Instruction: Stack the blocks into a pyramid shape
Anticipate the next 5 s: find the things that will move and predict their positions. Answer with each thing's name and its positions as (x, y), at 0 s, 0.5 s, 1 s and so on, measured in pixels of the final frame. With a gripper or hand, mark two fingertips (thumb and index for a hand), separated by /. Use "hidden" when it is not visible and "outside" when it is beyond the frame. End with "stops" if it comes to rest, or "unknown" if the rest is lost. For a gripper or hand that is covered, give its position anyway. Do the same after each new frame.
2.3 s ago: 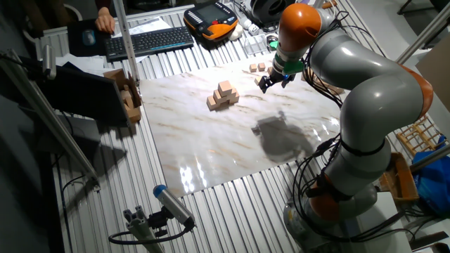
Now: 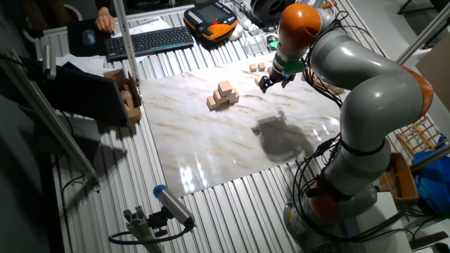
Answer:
gripper: (264, 92)/(281, 87) (264, 92)/(281, 87) (267, 92)/(276, 89) (270, 91)/(272, 90) (271, 91)/(271, 91) (270, 91)/(270, 91) (269, 92)/(269, 92) (268, 87)/(268, 87) (266, 82)/(266, 82) stops

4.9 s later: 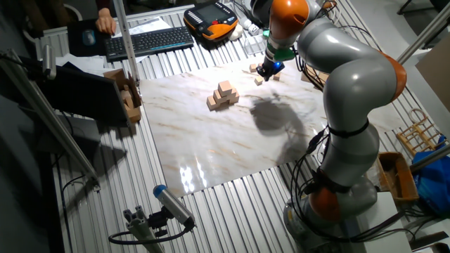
small wooden cube: (253, 68) (253, 68) (253, 68) (253, 68) (253, 68) (253, 68) (252, 75) (251, 82) stops
small wooden cube: (262, 67) (262, 67) (262, 67) (262, 67) (262, 67) (262, 67) (259, 73) (256, 78) stops
human hand: (115, 31)/(111, 33) (115, 31)/(111, 33) (115, 31)/(111, 33) (115, 26)/(112, 30) (160, 14)/(157, 19) (241, 47)/(248, 53) (247, 59)/(253, 64) (253, 70)/(258, 76) (220, 43)/(227, 51) (157, 18)/(161, 26) (116, 23)/(113, 27)

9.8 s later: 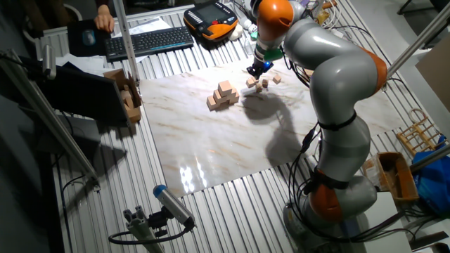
human hand: (112, 29)/(108, 32) (112, 29)/(108, 32) (112, 29)/(108, 32) (112, 27)/(109, 30) (112, 26)/(109, 29) (115, 19)/(111, 24) outside outside outside outside outside
gripper: (256, 79)/(256, 79) (254, 85)/(254, 85) (254, 86)/(254, 86) (251, 87)/(257, 86) (250, 87)/(259, 85) (250, 86)/(260, 85) (249, 84)/(258, 84) (251, 82)/(257, 83) stops

